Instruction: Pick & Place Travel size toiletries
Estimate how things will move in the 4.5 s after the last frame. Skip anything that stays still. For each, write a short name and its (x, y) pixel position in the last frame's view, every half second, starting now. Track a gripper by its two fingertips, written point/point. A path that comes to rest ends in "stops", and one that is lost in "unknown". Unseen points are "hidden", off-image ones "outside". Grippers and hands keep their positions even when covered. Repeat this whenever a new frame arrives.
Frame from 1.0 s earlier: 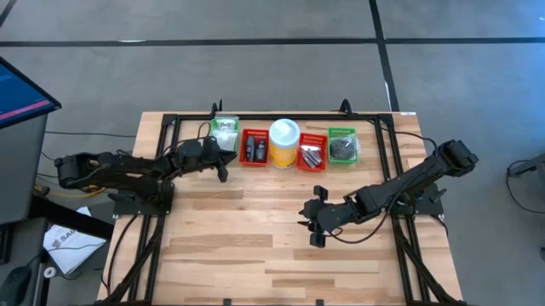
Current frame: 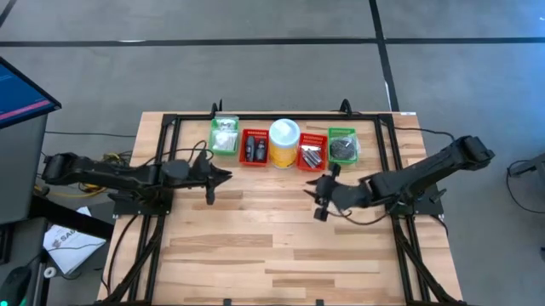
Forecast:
robot's left gripper: (233, 174)/(233, 177) (227, 175)/(228, 177) (226, 178)/(226, 181) (220, 177)/(221, 179) (220, 183)/(220, 186) (220, 193)/(219, 195) stops
robot's right gripper: (302, 191)/(304, 184) (318, 173)/(321, 167) (328, 166)/(330, 160) (337, 166)/(339, 160) (339, 170)/(340, 164) (337, 174)/(339, 169) stops

